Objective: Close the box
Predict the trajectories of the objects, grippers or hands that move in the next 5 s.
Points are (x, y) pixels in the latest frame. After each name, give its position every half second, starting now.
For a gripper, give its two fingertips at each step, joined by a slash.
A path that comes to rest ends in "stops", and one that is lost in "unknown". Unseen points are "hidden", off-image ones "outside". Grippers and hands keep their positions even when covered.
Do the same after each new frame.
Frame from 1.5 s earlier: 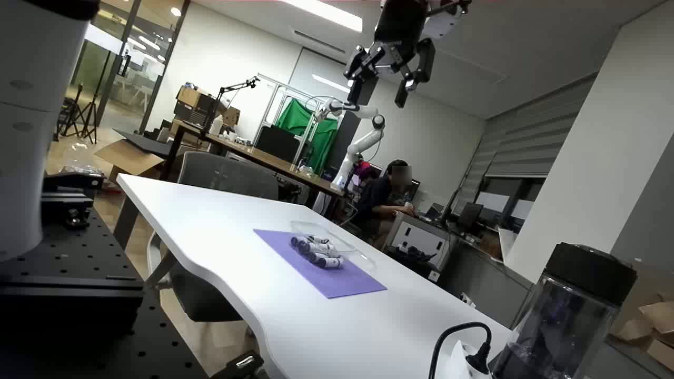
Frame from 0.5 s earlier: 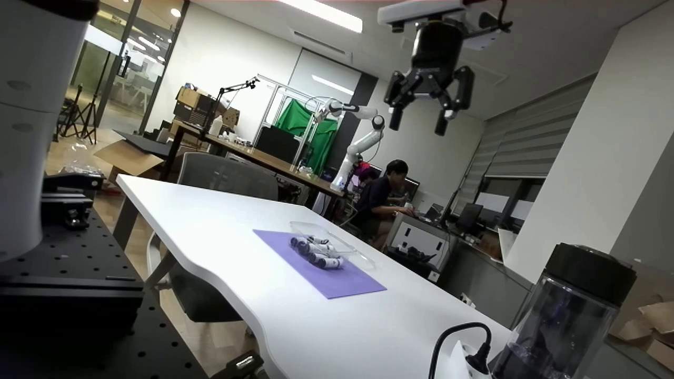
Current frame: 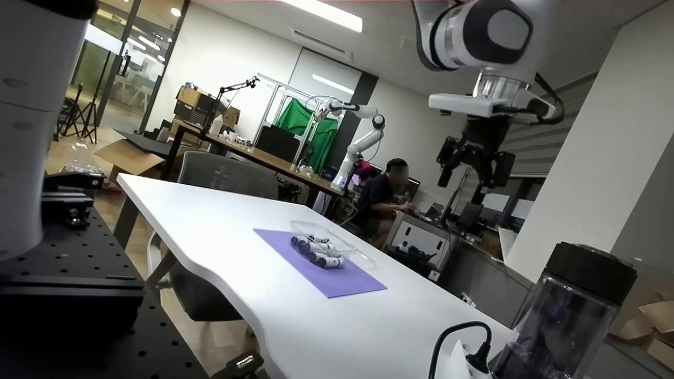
gripper: (475, 202)/(443, 186) (455, 255)/(433, 233) (453, 264)/(431, 241) (451, 265)/(429, 242) (432, 275)/(415, 253) (401, 278)/(388, 256) (385, 284)/(373, 262) (377, 282)/(367, 262) (376, 272)/(373, 253) (367, 261)/(369, 243) (366, 253)/(370, 237)

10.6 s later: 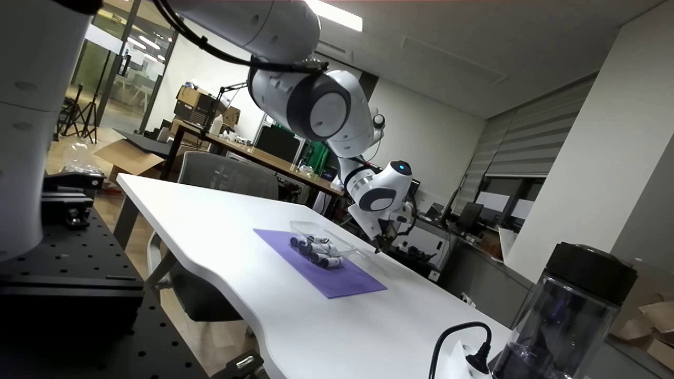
gripper: (378, 251)/(364, 234) (371, 252)/(358, 235) (367, 254)/(354, 237) (363, 255)/(350, 237) (357, 256)/(344, 237) (361, 253)/(349, 234) (366, 237)/(357, 217) (363, 220)/(358, 198) (364, 206)/(359, 184) (369, 194)/(362, 172) (378, 205)/(370, 183)

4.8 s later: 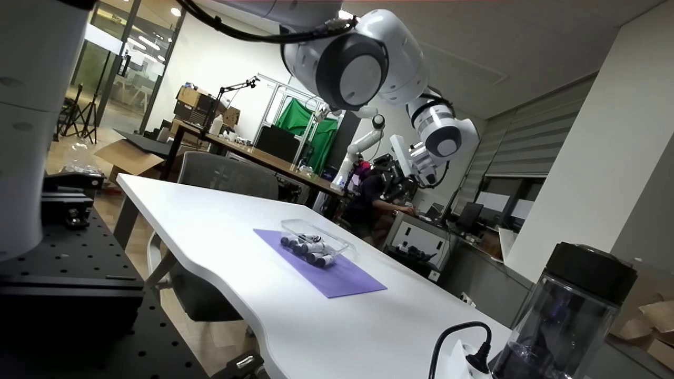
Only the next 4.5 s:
clear plastic box with batteries: (318, 243) (318, 243) (318, 243) (318, 243) (318, 243) (321, 240) (324, 235) (320, 228) (320, 225) (311, 241)
gripper: (374, 199)/(366, 177) (385, 225)/(375, 204) (376, 267)/(367, 243) (358, 263)/(354, 238) (357, 255)/(356, 231) (364, 240)/(370, 216) (359, 228)/(370, 205) (340, 213)/(353, 190) (344, 207)/(355, 182) (356, 207)/(363, 180)

